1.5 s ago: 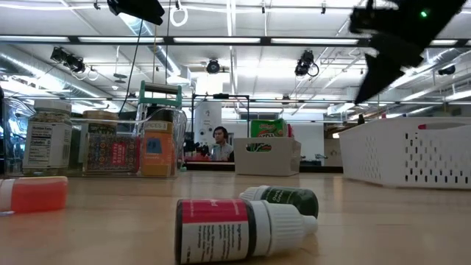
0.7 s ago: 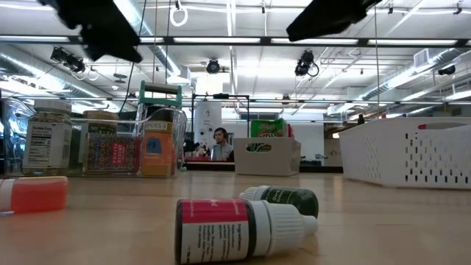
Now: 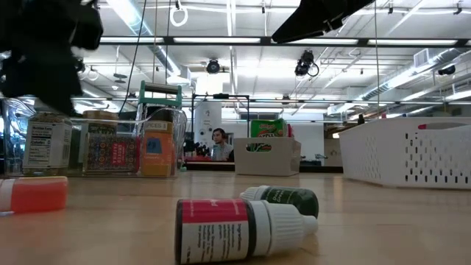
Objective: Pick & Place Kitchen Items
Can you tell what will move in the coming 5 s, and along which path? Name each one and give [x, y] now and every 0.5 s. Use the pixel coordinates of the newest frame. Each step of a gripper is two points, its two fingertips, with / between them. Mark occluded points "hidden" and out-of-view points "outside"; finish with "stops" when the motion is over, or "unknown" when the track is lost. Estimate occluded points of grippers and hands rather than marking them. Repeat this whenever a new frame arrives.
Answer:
dark dropper bottle with white cap: hidden hidden hidden hidden hidden hidden hidden hidden [3, 167] [128, 100] [184, 61]
robot's left gripper: [73, 112]/[78, 93] outside outside outside outside outside outside outside outside [137, 101]/[134, 104] [202, 50]/[202, 50]
robot's right gripper: [273, 40]/[277, 42] [267, 46]/[271, 46] [261, 43]/[264, 44] [259, 37]/[261, 41] [259, 37]/[261, 42] [259, 37]/[261, 42] [259, 37]/[261, 42] [259, 37]/[261, 42] [259, 37]/[261, 42] [249, 30]/[251, 37] [230, 29]/[227, 35]

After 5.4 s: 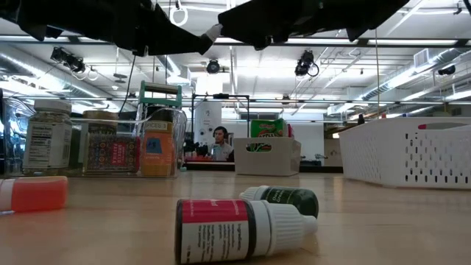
dark dropper bottle with white cap: [208, 38] [210, 40] [210, 41] [212, 45] [269, 80] hidden hidden hidden hidden hidden hidden
robot's left gripper: [207, 47]/[208, 47] [210, 48]/[210, 47] [210, 48]/[210, 47] [211, 48]/[211, 43] [208, 58]/[210, 50] [206, 66]/[208, 56] [205, 69]/[208, 54] [205, 68]/[208, 56] [205, 67]/[208, 56] [209, 53]/[212, 42] [231, 19]/[229, 8]
robot's right gripper: [219, 22]/[215, 31] [211, 24]/[210, 29] [210, 28]/[210, 30] [211, 32]/[211, 34] [249, 68]/[249, 69] [348, 111]/[350, 112] [349, 123]/[354, 122] [299, 98]/[303, 100] [281, 56]/[278, 65] [285, 57]/[280, 67] [275, 50]/[267, 66]

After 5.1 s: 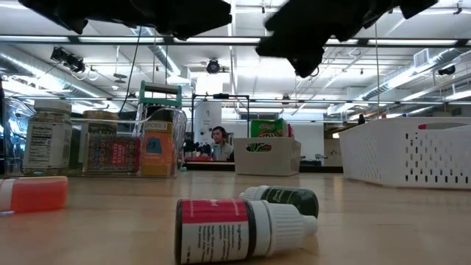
green-label dropper bottle: [281, 202] [281, 202] [281, 202] [281, 202] [269, 200] [314, 141] [374, 68] hidden hidden hidden hidden
robot's left gripper: [231, 19]/[230, 10] [231, 28]/[231, 16] [228, 22]/[232, 21] outside outside/[197, 7] outside/[180, 8] outside outside outside outside [113, 27]/[83, 14]
robot's right gripper: [268, 32]/[260, 54] [245, 11]/[246, 46] [257, 62]/[262, 101] [254, 191]/[272, 200] [269, 220]/[275, 217] [305, 153]/[308, 154] [372, 71]/[378, 71] [408, 147]/[413, 144] [391, 145]/[400, 140] [302, 64]/[305, 72] [266, 5]/[253, 26]

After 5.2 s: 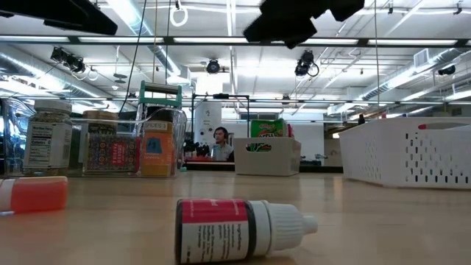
red-label dropper bottle: [241, 230] [241, 230] [241, 230] [241, 230] [241, 229] [245, 168] [269, 99] [351, 69] hidden hidden hidden
robot's left gripper: [115, 28]/[86, 18] [122, 42]/[96, 36] [123, 41]/[95, 38] [139, 50]/[118, 52] [137, 57]/[111, 54] [132, 59]/[105, 52] [130, 61]/[104, 50] [127, 62]/[98, 50] [117, 63]/[78, 48] [117, 63]/[78, 49] [106, 65]/[62, 43]
robot's right gripper: [264, 17]/[248, 39] outside outside/[211, 61] [233, 170]/[210, 171] [271, 249]/[242, 233] [240, 219]/[226, 217] [278, 100]/[276, 103] [369, 83]/[370, 83] [418, 143]/[420, 141] [361, 118]/[368, 119] [268, 7]/[270, 21]

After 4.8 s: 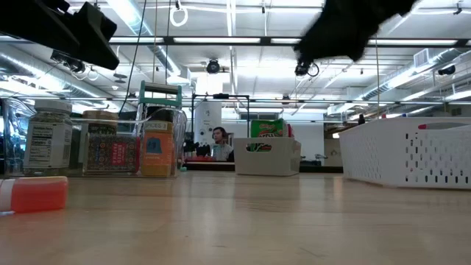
pink-label dropper bottle: hidden hidden hidden hidden hidden [57, 166] [167, 102] [223, 78] [238, 65] [242, 63] [255, 70]
orange bottle with white cap: [27, 194] [27, 194] [27, 194] [26, 194] [35, 194] [57, 194] [75, 193] [82, 193] stops
black bottle with white cap: hidden hidden hidden hidden hidden [12, 198] [34, 197] [43, 197] stops
robot's left gripper: [115, 63]/[75, 48] [94, 73]/[53, 39] outside outside outside [25, 163]/outside [168, 91]/[157, 100] [212, 88]/[207, 95] [228, 69]/[225, 75] [229, 73]/[226, 78] [227, 77]/[224, 83]
robot's right gripper: [296, 55]/[300, 64] outside/[246, 22] [218, 42]/[219, 57] [215, 43]/[218, 57] [215, 42]/[218, 57] [215, 42]/[218, 57] [217, 45]/[219, 67] [233, 68]/[233, 83] [233, 77]/[234, 84] [232, 73]/[233, 79] [232, 75]/[233, 79]

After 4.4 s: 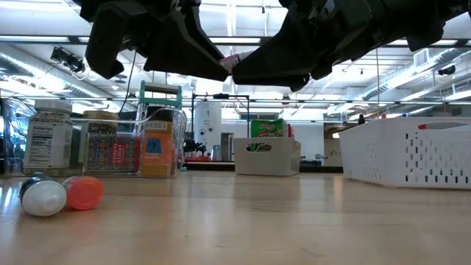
pink-label dropper bottle: [240, 62] [252, 68] [265, 75] [296, 87] [380, 114] hidden hidden hidden hidden hidden hidden
robot's left gripper: [228, 71]/[225, 76] [227, 77]/[224, 83] [227, 77]/[224, 83] [220, 78]/[215, 87] [210, 94]/[202, 99] [212, 92]/[202, 99] [213, 91]/[201, 100] [213, 91]/[201, 100] [213, 91]/[201, 100] [224, 76]/[217, 83] [226, 72]/[220, 64]
robot's right gripper: [233, 74]/[233, 79] [232, 74]/[233, 79] [232, 75]/[233, 79] [292, 85]/[291, 87] [386, 116]/[389, 116] [388, 134]/[394, 133] [387, 135]/[393, 132] [383, 134]/[388, 132] [315, 77]/[320, 80] outside/[278, 8] outside/[278, 8]

